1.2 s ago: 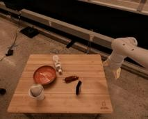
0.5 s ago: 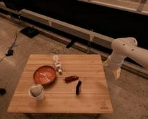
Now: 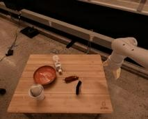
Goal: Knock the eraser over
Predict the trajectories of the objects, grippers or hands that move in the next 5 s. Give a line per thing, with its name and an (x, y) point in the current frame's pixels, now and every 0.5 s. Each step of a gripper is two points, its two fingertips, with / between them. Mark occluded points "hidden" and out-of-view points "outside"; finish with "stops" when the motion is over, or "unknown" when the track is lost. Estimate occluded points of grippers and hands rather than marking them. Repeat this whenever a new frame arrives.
robot's right gripper: (113, 77)/(100, 66) (113, 77)/(100, 66) (111, 80)/(97, 69) (107, 82)/(93, 72) (106, 85)/(91, 75) (104, 87)/(89, 77) (103, 88)/(87, 78) (101, 88)/(86, 79) (98, 88)/(83, 79) (94, 87)/(78, 79) (93, 86)/(78, 78)

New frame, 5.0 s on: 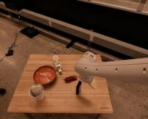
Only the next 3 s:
black and white eraser: (79, 88) (79, 88) (79, 88) (78, 88) (77, 88) stops
robot's right gripper: (93, 86)/(78, 78) (98, 87)/(84, 78) (95, 89)/(79, 81) (93, 90)/(78, 82) (91, 90)/(75, 83) (87, 90)/(70, 84) (84, 90)/(67, 86)

